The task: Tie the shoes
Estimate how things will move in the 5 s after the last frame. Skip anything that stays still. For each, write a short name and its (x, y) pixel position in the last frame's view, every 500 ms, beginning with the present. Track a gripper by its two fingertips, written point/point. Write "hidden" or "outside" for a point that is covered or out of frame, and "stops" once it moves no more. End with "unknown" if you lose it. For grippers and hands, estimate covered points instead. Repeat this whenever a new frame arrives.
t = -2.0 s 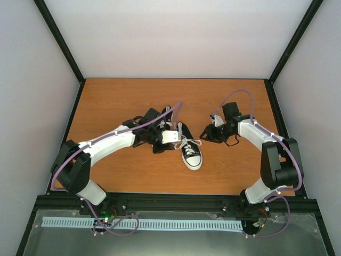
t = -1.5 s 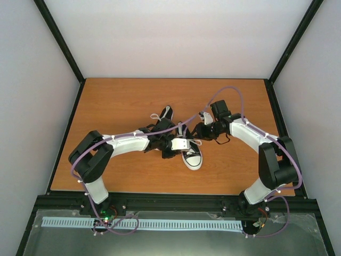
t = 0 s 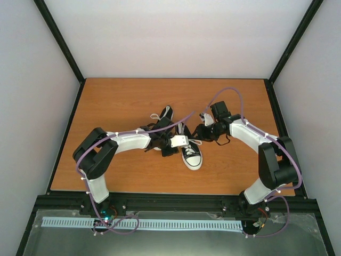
robot's left gripper: (177, 147)/(178, 153) (181, 149)/(181, 149) (175, 155)/(175, 155) (172, 155)/(172, 160) (171, 143)/(171, 151) (175, 140)/(176, 149) (176, 140)/(176, 140) (173, 136)/(173, 137) (179, 125)/(179, 125) (179, 127)/(179, 127) (177, 129)/(177, 129)
robot's right gripper: (192, 137)/(196, 138) (192, 137)/(196, 138) (191, 137)/(197, 138) (190, 136)/(197, 139) (192, 136)/(200, 139) (191, 137)/(196, 139) (194, 139)/(194, 139) (196, 146)/(196, 146) (195, 148)/(195, 149) (194, 151)/(195, 151) (197, 146)/(198, 146)

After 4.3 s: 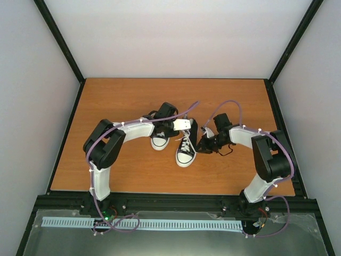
black sneaker with white laces: (187, 143) (187, 143) (187, 143) (187, 143) (187, 143) (187, 143) (188, 143) (188, 142) (189, 137) (190, 131) (190, 130)
robot's left gripper: (178, 127)/(178, 127) (178, 128)/(178, 128) (173, 138)/(173, 138) (173, 142)/(173, 142) (174, 136)/(175, 143) (165, 129)/(167, 143) (150, 123)/(157, 135) (138, 119)/(148, 129) (136, 121)/(147, 132) stops
robot's right gripper: (194, 151)/(195, 151) (194, 151)/(195, 151) (200, 135)/(201, 135) (201, 134)/(201, 134) (200, 133)/(206, 134) (199, 123)/(209, 126) (191, 122)/(200, 124) (186, 116)/(200, 116) (188, 120)/(191, 120) (189, 110)/(190, 110) (185, 108)/(201, 109)

